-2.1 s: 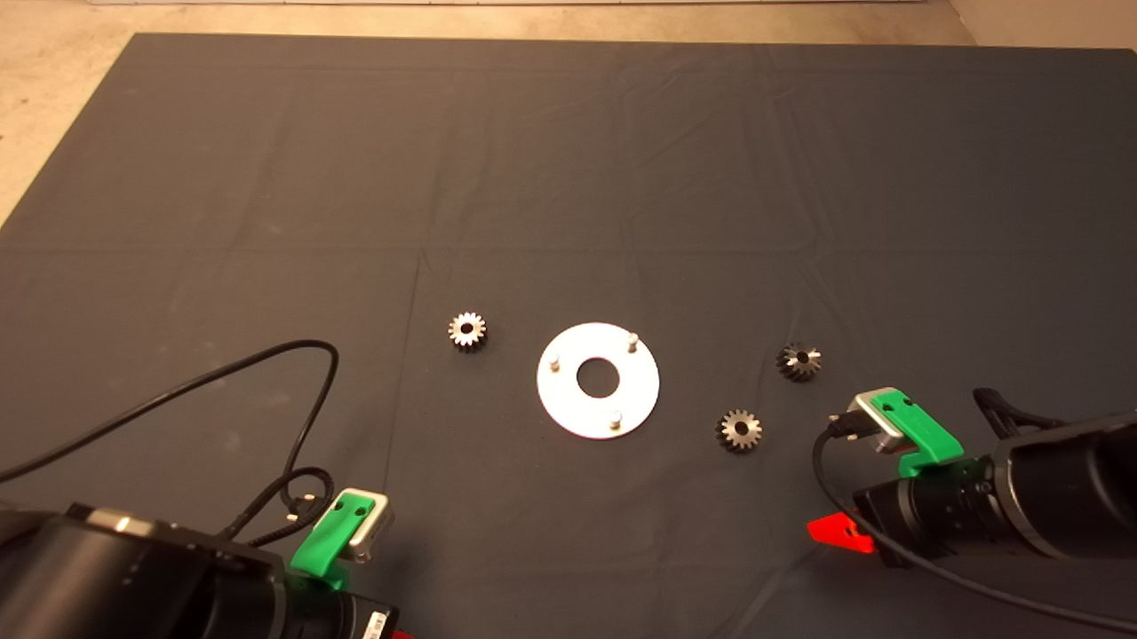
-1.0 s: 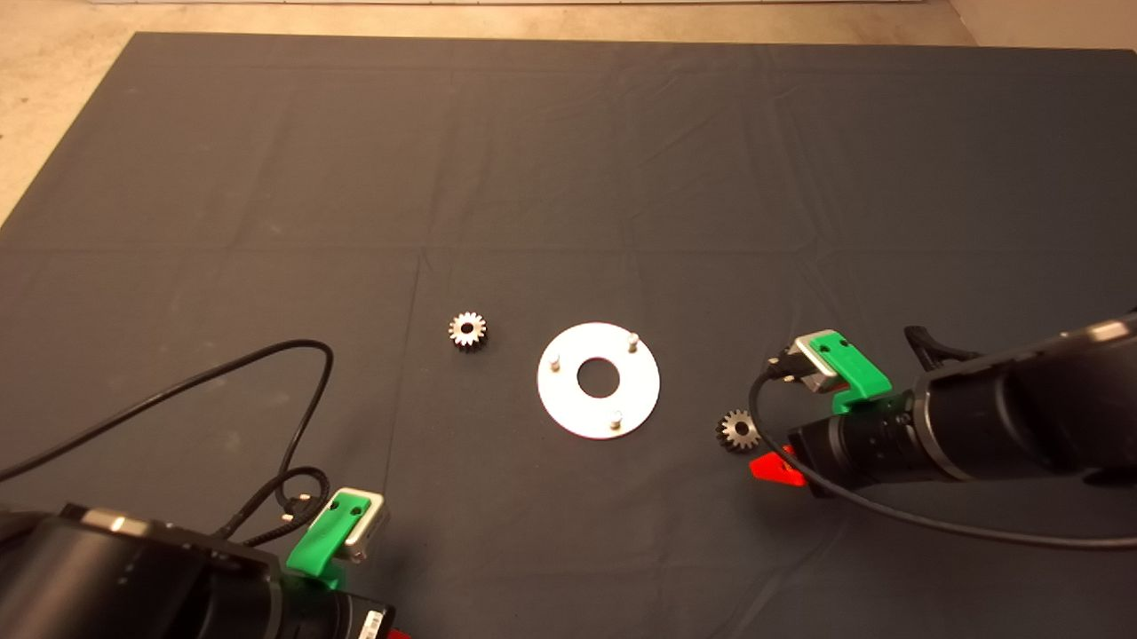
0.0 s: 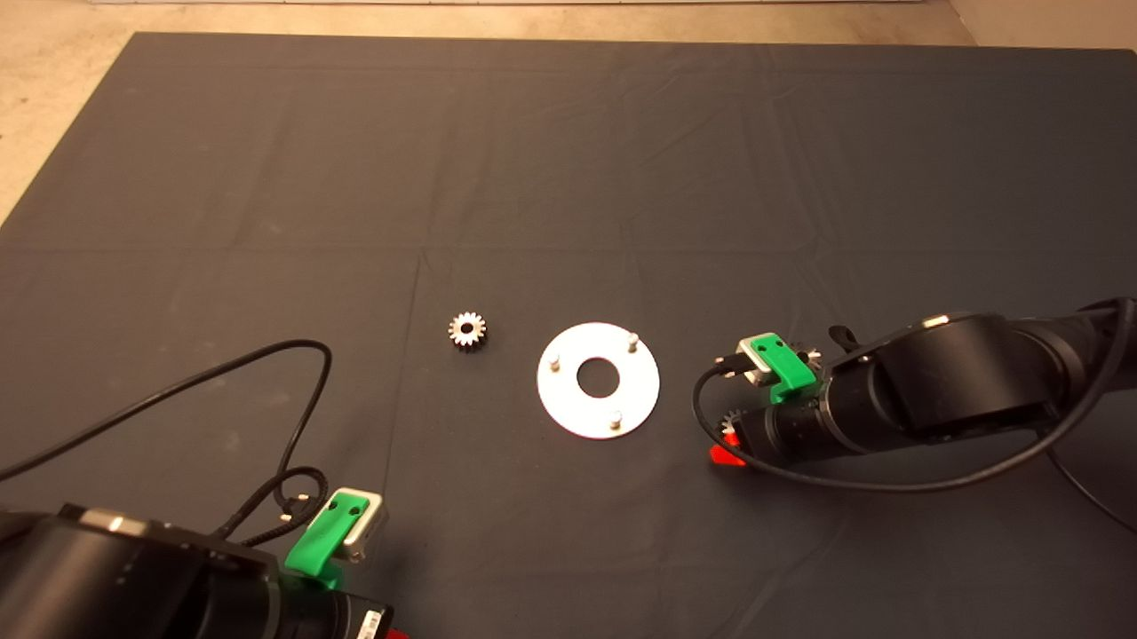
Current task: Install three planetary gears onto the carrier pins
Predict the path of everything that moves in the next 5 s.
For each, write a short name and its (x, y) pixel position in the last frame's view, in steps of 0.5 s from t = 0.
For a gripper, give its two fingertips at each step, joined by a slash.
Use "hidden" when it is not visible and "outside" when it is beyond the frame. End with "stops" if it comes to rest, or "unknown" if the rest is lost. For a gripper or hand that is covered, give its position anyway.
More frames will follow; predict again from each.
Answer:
robot's right gripper: (719, 455)/(778, 438) (721, 444)/(772, 428) (717, 438)/(762, 425) (717, 431)/(758, 419) (717, 431)/(757, 418) (721, 433)/(753, 421) (722, 432)/(751, 422) (723, 433)/(749, 423) (674, 396)/(699, 385) (640, 387)/(666, 373) (616, 415)/(643, 398)

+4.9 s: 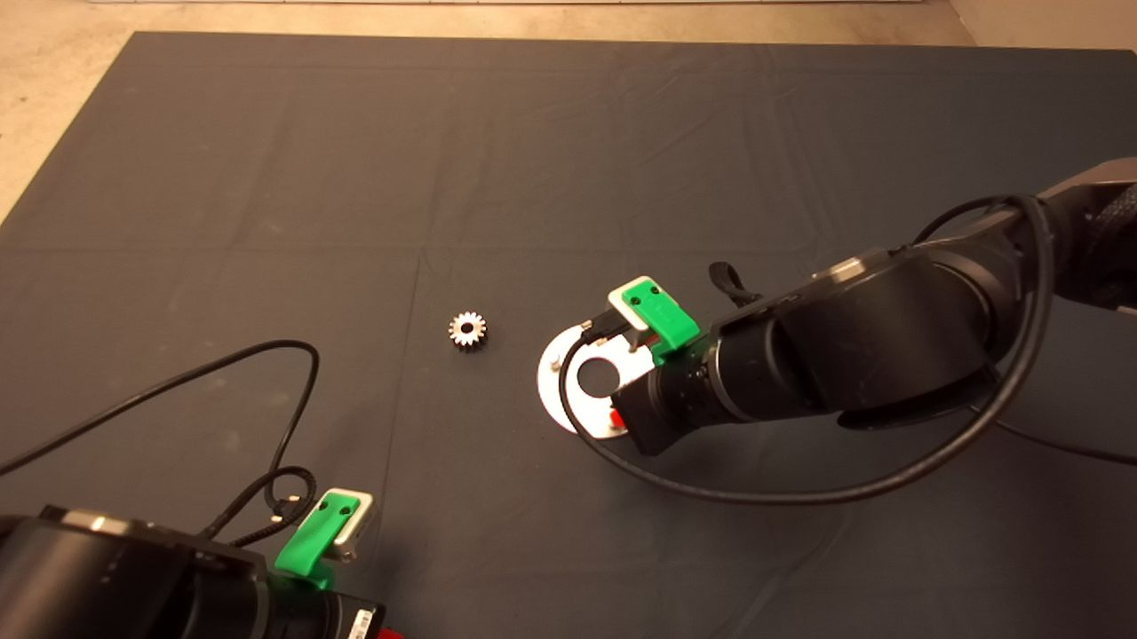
robot's right gripper: (621, 407)/(648, 391) (613, 445)/(640, 428) (610, 430)/(636, 414) (608, 413)/(633, 398) (602, 426)/(626, 410) (601, 427)/(624, 410) (601, 425)/(623, 408) stops

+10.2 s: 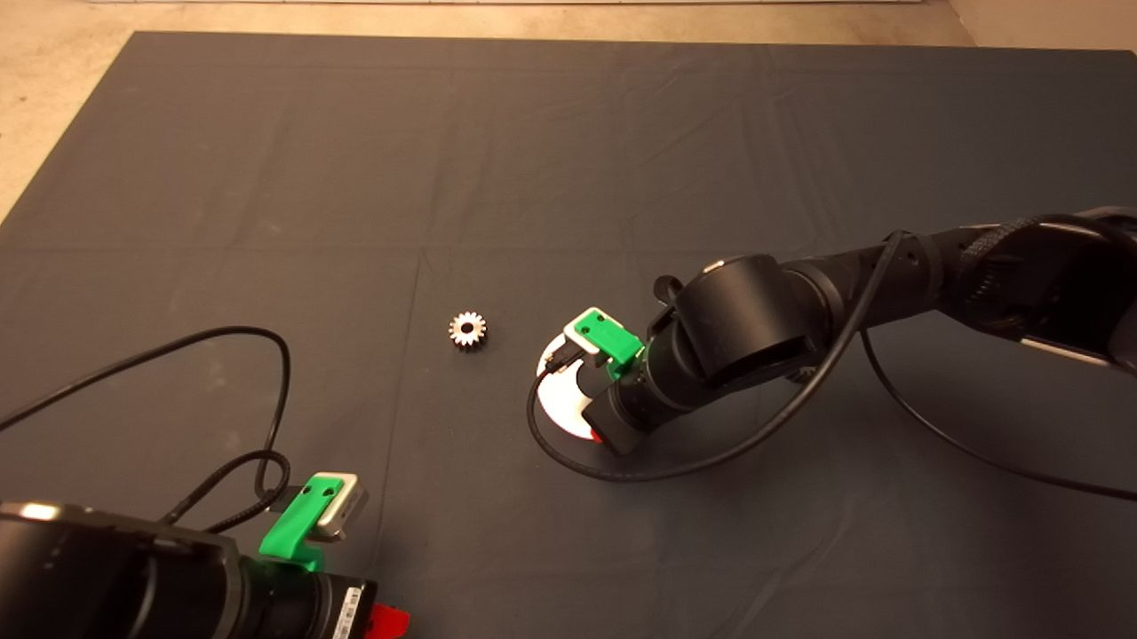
robot's right gripper: (595, 429)/(626, 402) (696, 384)/(729, 362) (785, 357)/(830, 335) (823, 367)/(871, 347) (831, 397)/(878, 380) (823, 398)/(870, 385) (791, 390)/(835, 377) (793, 385)/(837, 373) (786, 373)/(829, 363) (773, 365)/(814, 356) (776, 363)/(809, 356)

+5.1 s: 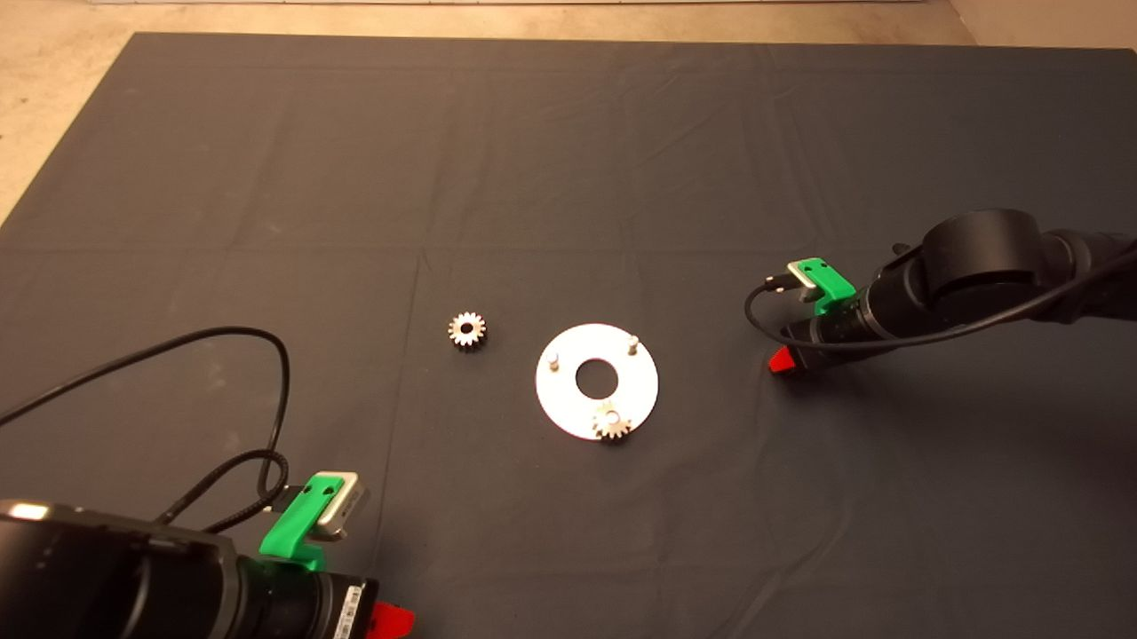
small metal gear: (799, 362) (795, 361) (789, 344) (723, 352) (664, 358) (641, 354) (626, 343) (636, 334) (636, 334) (639, 337) (640, 345)
robot's right gripper: (777, 363)/(808, 356) (781, 363)/(807, 357) (777, 346)/(802, 339) (699, 345)/(722, 336) (650, 353)/(674, 343) (626, 346)/(650, 335) (619, 339)/(644, 328) (626, 330)/(651, 317) (627, 330)/(652, 317) (628, 332)/(653, 320) (630, 342)/(654, 331)

